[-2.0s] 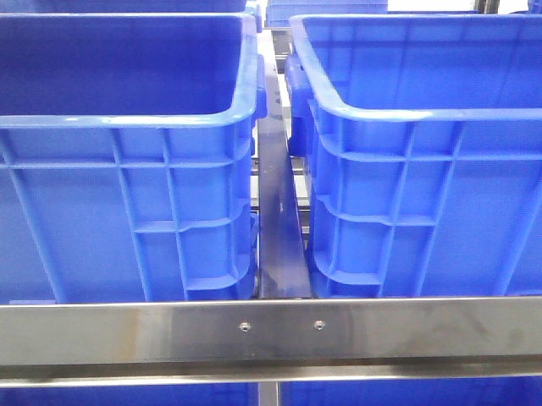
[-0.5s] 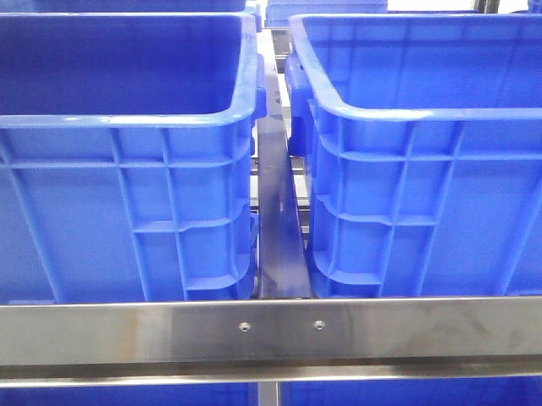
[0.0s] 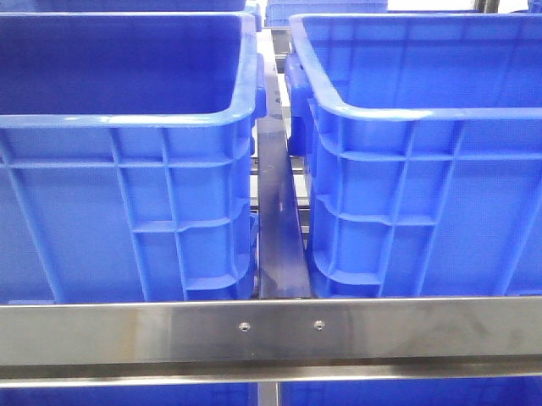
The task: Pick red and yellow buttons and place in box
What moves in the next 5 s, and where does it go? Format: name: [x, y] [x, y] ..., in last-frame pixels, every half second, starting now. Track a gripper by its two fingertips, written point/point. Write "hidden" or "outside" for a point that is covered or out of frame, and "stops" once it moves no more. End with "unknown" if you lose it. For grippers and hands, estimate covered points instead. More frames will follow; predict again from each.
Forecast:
red push button: hidden hidden hidden hidden [30, 92] [105, 6] [228, 1] [263, 2] stops
left gripper: outside [0, 125]/[12, 122] [0, 155]/[29, 154] [0, 153]/[23, 152] [12, 97]/[38, 95] [85, 7]/[120, 3] [211, 2]/[241, 0] [245, 3]/[275, 0] stops

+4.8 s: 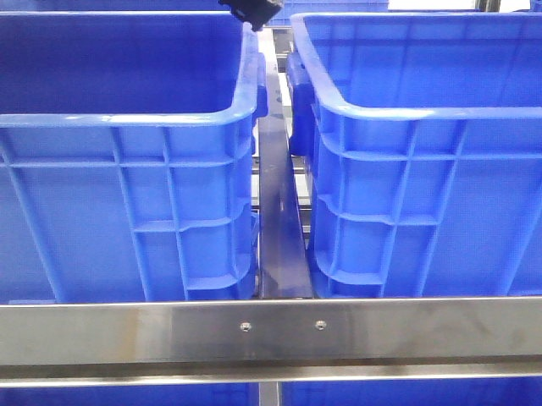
red push button: [263, 2] [263, 2] [263, 2] [324, 24] [384, 46] [431, 76] [428, 122] [432, 125] stops
left gripper: [245, 3]/[275, 0] [245, 3]/[275, 0] [245, 3]/[275, 0] [244, 5]/[284, 0] [244, 6]/[293, 0] [243, 7]/[301, 0] [243, 7]/[301, 0] [243, 7]/[301, 0] [243, 7]/[301, 0] outside outside
right gripper: outside outside outside outside outside [412, 47]/[441, 45] [407, 94]/[437, 92] [399, 97]/[447, 91] [428, 47]/[473, 44] outside outside

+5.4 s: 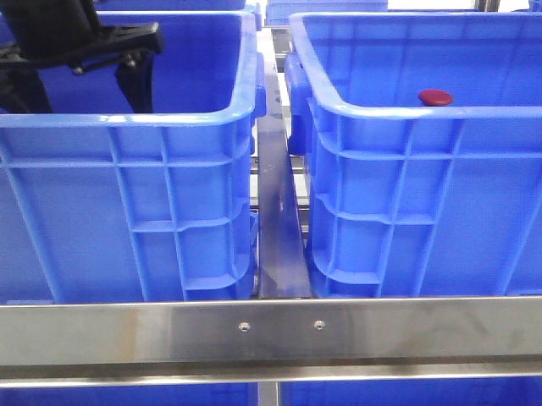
yellow push button: hidden hidden hidden [113, 101] [201, 63] [312, 15] [318, 15] [384, 20] [449, 25] [504, 44] [512, 108]
left gripper: [46, 125]/[147, 119] [50, 143]/[146, 136] [53, 159]/[142, 153] [82, 118]/[135, 114] [181, 69]/[223, 61] [297, 19]/[335, 5] [303, 19]/[342, 5] [299, 19]/[352, 4] [295, 20]/[362, 4] [292, 20]/[369, 3] [293, 17]/[370, 1]
right gripper: outside outside outside outside outside outside [385, 14]/[388, 0] [427, 9]/[437, 0] [468, 4]/[487, 0] [501, 16]/[526, 15] [496, 82]/[524, 78]

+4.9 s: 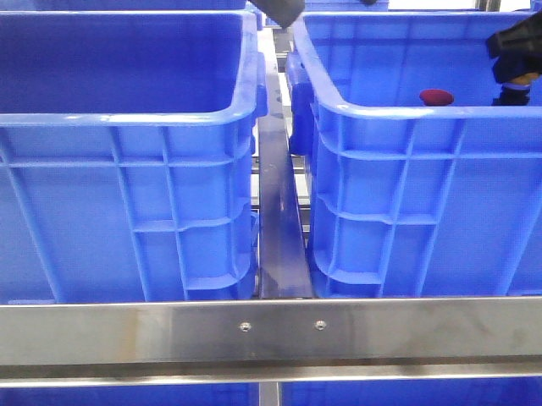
yellow push button: [513, 104] [509, 124] stops
right gripper: [497, 78]/[525, 74] [491, 98]/[520, 94] [496, 64]/[536, 59] outside outside outside outside outside outside outside outside

